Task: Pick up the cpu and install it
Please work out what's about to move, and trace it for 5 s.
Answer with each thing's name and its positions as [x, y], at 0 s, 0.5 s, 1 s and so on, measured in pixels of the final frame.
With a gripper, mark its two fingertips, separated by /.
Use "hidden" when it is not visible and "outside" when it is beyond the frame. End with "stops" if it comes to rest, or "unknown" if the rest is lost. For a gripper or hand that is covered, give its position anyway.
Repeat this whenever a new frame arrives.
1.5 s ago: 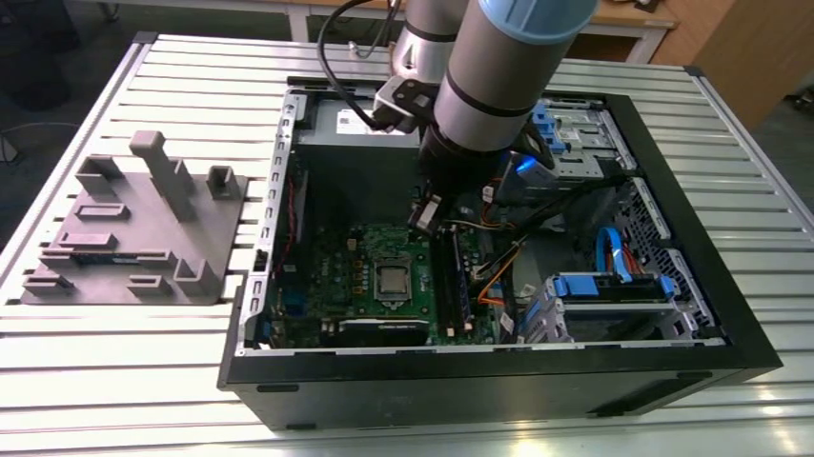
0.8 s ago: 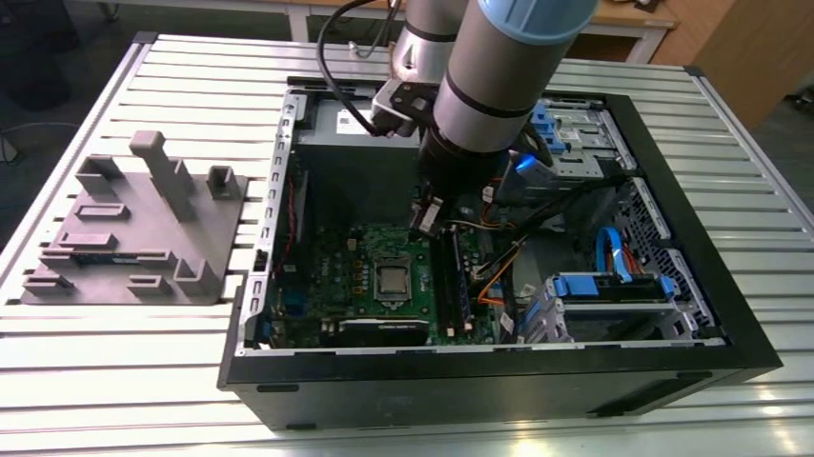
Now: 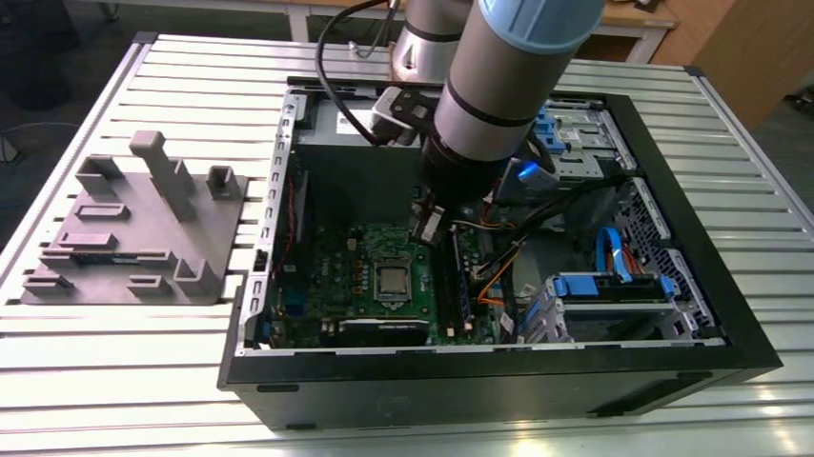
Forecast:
gripper: [428, 243]/[428, 244] [428, 248]/[428, 248] [427, 250]/[427, 250] [426, 252]/[426, 252] [426, 255]/[426, 255] [426, 258]/[426, 258] [426, 263]/[426, 263] stops

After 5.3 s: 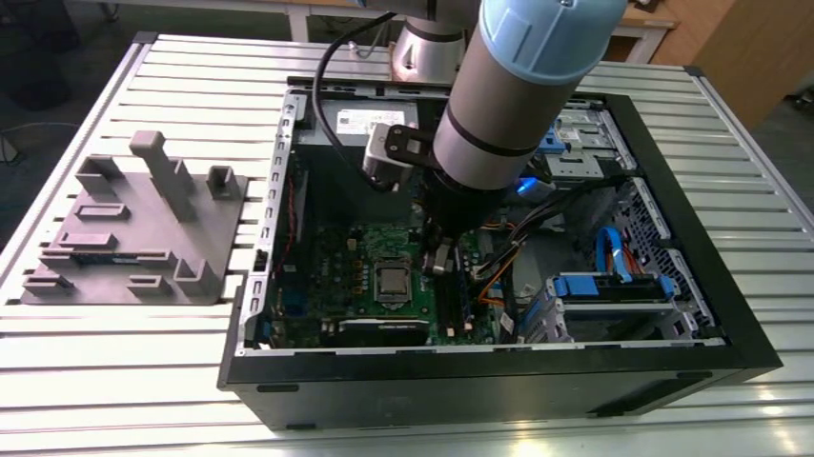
gripper: [426, 268]/[426, 268] [426, 270]/[426, 271] [425, 273]/[425, 274] [424, 273]/[424, 273] [423, 278]/[423, 278] [423, 282]/[423, 282] [422, 285]/[422, 285] [421, 289]/[421, 289] [420, 293]/[420, 293] stops

